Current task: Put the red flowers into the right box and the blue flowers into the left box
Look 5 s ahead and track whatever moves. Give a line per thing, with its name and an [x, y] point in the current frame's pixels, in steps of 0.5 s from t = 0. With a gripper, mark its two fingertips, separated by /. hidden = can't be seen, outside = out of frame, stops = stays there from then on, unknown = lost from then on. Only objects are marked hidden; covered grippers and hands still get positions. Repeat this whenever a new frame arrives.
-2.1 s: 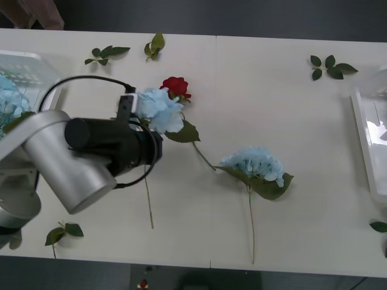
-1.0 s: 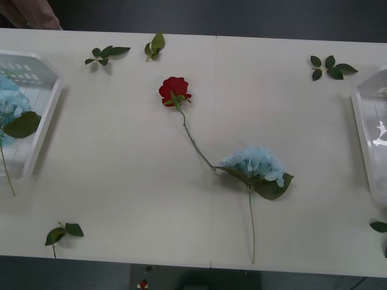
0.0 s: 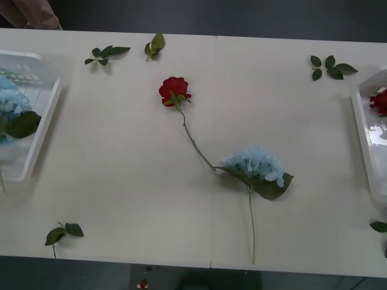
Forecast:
blue hydrangea: [253, 190] [253, 190] [253, 190] [253, 190] [253, 190] [253, 190] [253, 190] [253, 190] [253, 190] [254, 189] [259, 185]
left gripper: outside outside outside outside [54, 76]/[39, 77] [119, 73]/[102, 74] [166, 86]/[149, 88] [182, 100]/[163, 102] [189, 107]/[168, 110] [196, 117]/[175, 120] [192, 119]/[178, 120]
right gripper: outside outside [347, 118]/[365, 116] [312, 148]/[329, 146] [281, 167]/[298, 166] [263, 181]/[281, 179] [247, 196]/[266, 195] [237, 206]/[258, 204] [240, 210]/[258, 208] [246, 205]/[257, 204] [254, 200]/[262, 199]

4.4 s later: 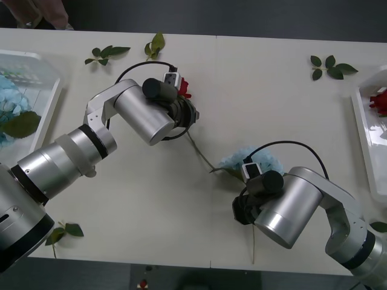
red rose: [184, 118] [184, 118] [184, 118] [183, 118] [181, 119] [182, 119] [194, 94] [210, 61] [239, 41] [286, 34] [314, 34]
blue hydrangea: [253, 190] [258, 186] [263, 181] [272, 173] [285, 161] [296, 152] [287, 167] stops
left gripper: [197, 117]/[175, 120] [193, 118]/[178, 120] [189, 120]/[181, 121] [185, 121]/[181, 122] [181, 122]/[177, 122] [180, 122]/[175, 121] [192, 96]/[188, 95] [208, 63]/[204, 63] [236, 33]/[232, 33] [286, 15]/[282, 16] [313, 10]/[309, 11]
right gripper: [245, 206]/[256, 205] [253, 201]/[261, 200] [261, 196]/[266, 196] [270, 187]/[275, 187] [282, 172]/[287, 173] [294, 159]/[299, 160] [283, 154]/[302, 156] [292, 147]/[309, 146] [307, 137]/[323, 135] [309, 117]/[325, 114] [307, 100]/[323, 98]

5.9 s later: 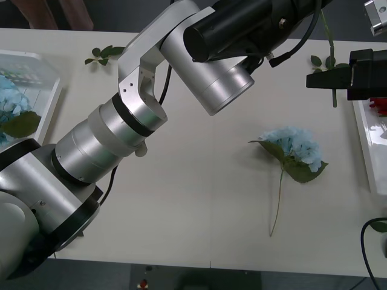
red rose: [330, 37] [349, 41] [369, 45] [385, 48] hidden hidden hidden [378, 105] stops
left gripper: [321, 5]/[316, 7] [321, 3]/[310, 6] [320, 2]/[304, 4] [313, 0]/[293, 3] [272, 10]/[255, 11] [217, 61]/[198, 58] [183, 95]/[164, 73] [168, 112]/[154, 84] [162, 117]/[150, 89] [158, 119]/[148, 90] [169, 125]/[158, 99]
right gripper: [307, 81]/[322, 79] [325, 80]/[336, 78] [344, 78]/[351, 77] [359, 77]/[362, 77] outside outside outside outside outside [362, 135]/[379, 135] [310, 148]/[327, 148]

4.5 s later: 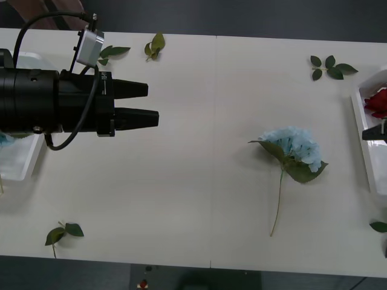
blue hydrangea: [287, 168] [287, 168] [287, 168] [287, 168] [287, 168] [287, 164] [284, 136] [275, 93] [262, 48] [253, 23] [253, 22]
left gripper: [158, 119]/[148, 90] [169, 125]/[158, 99] [169, 126]/[158, 99] [169, 126]/[158, 99] [169, 126]/[158, 99] [169, 126]/[158, 99] [169, 126]/[158, 99] [169, 125]/[158, 99] [169, 125]/[158, 99] [183, 99]/[171, 83] [221, 82]/[204, 71]
right gripper: [362, 135]/[379, 135] [310, 148]/[327, 148] [279, 167]/[297, 167] [267, 178]/[287, 179] [271, 181]/[284, 181] [281, 175]/[285, 176] [282, 151]/[287, 151] [272, 113]/[276, 112] [253, 74]/[257, 73] [239, 40]/[243, 40] [239, 38]/[243, 38]

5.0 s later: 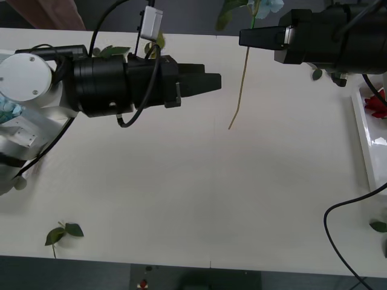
blue hydrangea: [253, 22] [253, 22] [254, 16] [250, 19] [182, 16] [39, 17] hidden hidden [4, 82] stops
left gripper: [221, 82]/[204, 71] [252, 79]/[235, 71] [244, 76]/[241, 74] [245, 77]/[242, 76] [178, 69]/[175, 68] [45, 68]/[42, 68] outside outside outside outside outside
right gripper: [239, 38]/[243, 38] [239, 38]/[243, 38] [239, 38]/[243, 38] [239, 37]/[248, 37] [239, 36]/[252, 37] [241, 37]/[254, 37] [261, 44]/[267, 37] [311, 69]/[305, 48] [345, 108]/[339, 63] [368, 117]/[359, 73] [371, 117]/[362, 73]

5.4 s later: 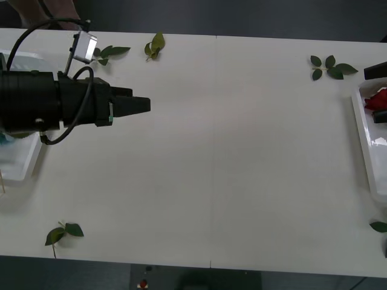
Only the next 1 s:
left gripper: [150, 105]/[132, 95] [171, 113]/[153, 91] [172, 118]/[155, 91]

